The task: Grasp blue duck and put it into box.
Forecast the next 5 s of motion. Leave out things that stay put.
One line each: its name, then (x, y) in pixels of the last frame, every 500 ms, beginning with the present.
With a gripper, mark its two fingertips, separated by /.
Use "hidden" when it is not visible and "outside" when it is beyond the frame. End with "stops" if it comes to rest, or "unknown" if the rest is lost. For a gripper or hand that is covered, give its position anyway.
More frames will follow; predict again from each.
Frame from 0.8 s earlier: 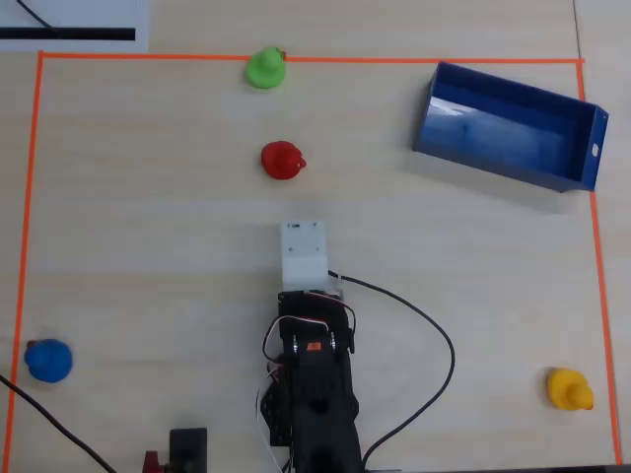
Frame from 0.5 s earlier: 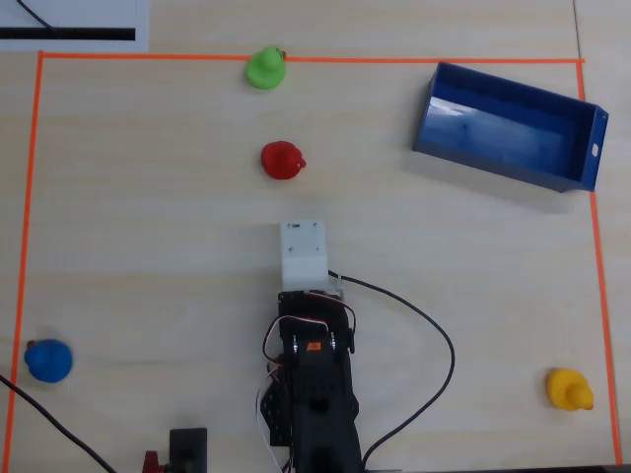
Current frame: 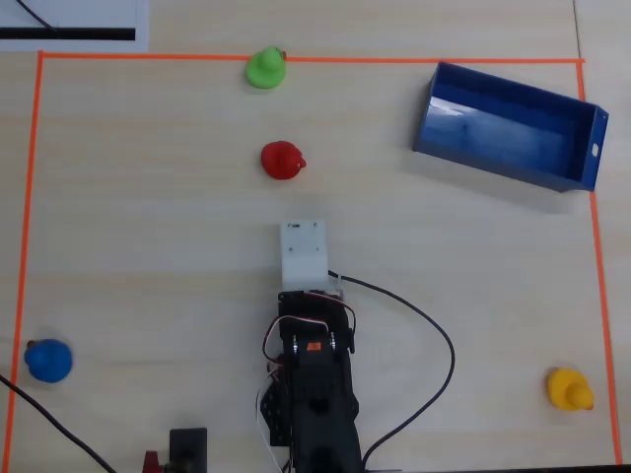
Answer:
black robot gripper: (305, 302)/(314, 301) (305, 302)/(314, 301) (307, 302)/(317, 301) (307, 300)/(317, 299) (208, 316)/(229, 310) (115, 332)/(147, 321) (64, 354)/(101, 345) (30, 367)/(72, 358) (27, 366)/(70, 356) (31, 365)/(67, 356) (33, 363)/(65, 355)

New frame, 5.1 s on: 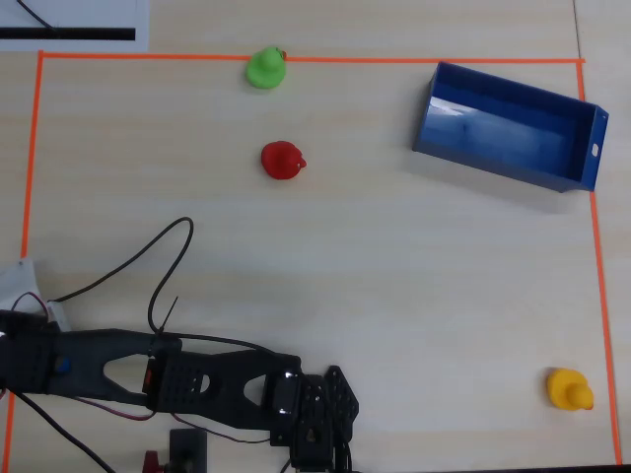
blue rubber duck: (49, 359) (56, 341) hidden hidden hidden hidden hidden hidden (481, 113) stops
black robot gripper: (34, 363)/(65, 355) (40, 344)/(72, 337) (217, 137)/(249, 138) (480, 117)/(506, 137) (471, 114)/(496, 133) (464, 110)/(496, 132) (419, 158)/(449, 176) (346, 241)/(367, 248) (304, 297)/(316, 297) stops

